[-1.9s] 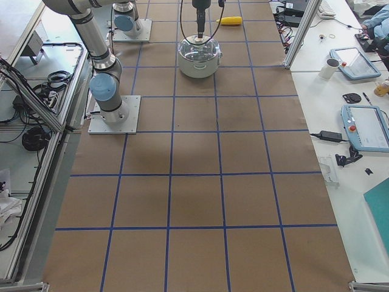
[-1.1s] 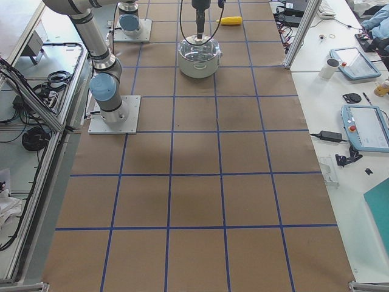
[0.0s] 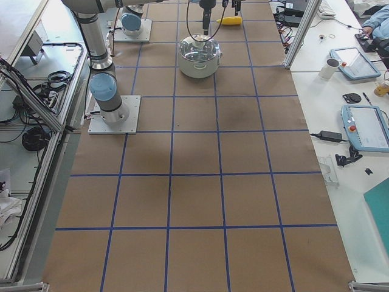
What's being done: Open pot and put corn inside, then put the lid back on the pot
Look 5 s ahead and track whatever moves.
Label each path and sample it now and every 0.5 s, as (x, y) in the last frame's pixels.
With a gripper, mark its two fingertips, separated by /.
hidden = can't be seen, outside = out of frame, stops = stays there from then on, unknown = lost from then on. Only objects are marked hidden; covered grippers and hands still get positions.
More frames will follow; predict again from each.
yellow corn cob: (230, 21) (230, 21) (230, 21) (230, 21) (229, 21) (228, 14) (226, 10) (219, 17) (209, 25) (200, 32) (199, 41)
robot's left gripper: (231, 10)/(234, 17) (233, 15)/(237, 21) (232, 17)/(236, 24) (232, 19)/(235, 26) (233, 23)/(234, 27) (231, 18)/(233, 21) (231, 12)/(232, 15) (225, 17)/(227, 20) (213, 27)/(215, 30) (202, 39)/(205, 42) (202, 46)/(204, 49)
robot's right gripper: (207, 25)/(206, 35) (206, 29)/(203, 38) (201, 38)/(199, 47) (201, 41)/(199, 48) (201, 41)/(200, 46) (204, 34)/(203, 39) (200, 35)/(199, 41) (196, 40)/(197, 46) stops

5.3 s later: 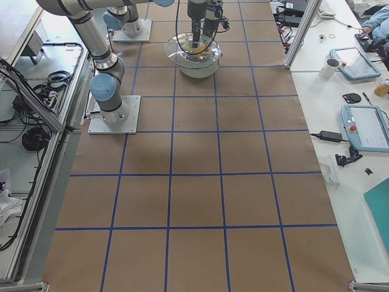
glass pot lid: (192, 50) (192, 50) (192, 50) (195, 47) (199, 44) (201, 42) (199, 45) stops
yellow corn cob: (198, 46) (199, 53) (201, 58) stops
robot's left gripper: (204, 50)/(206, 53) (203, 42)/(207, 50) (212, 17)/(216, 26) outside/(219, 0) outside outside outside stops
robot's right gripper: (195, 41)/(196, 47) (195, 41)/(195, 47) (195, 41)/(195, 47) (198, 42)/(198, 48) (205, 34)/(205, 40) (203, 35)/(202, 40) (201, 38)/(200, 43) stops

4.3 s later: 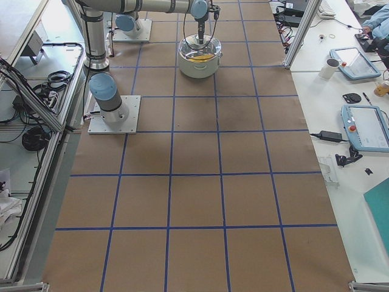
robot's right gripper: (202, 41)/(201, 45) (202, 41)/(201, 46) (202, 41)/(201, 46) (202, 41)/(201, 46) (202, 40)/(201, 46) (202, 38)/(201, 46) (202, 40)/(201, 46) (202, 41)/(201, 46) (202, 42)/(201, 46) (203, 38)/(202, 46) (205, 32)/(204, 42)

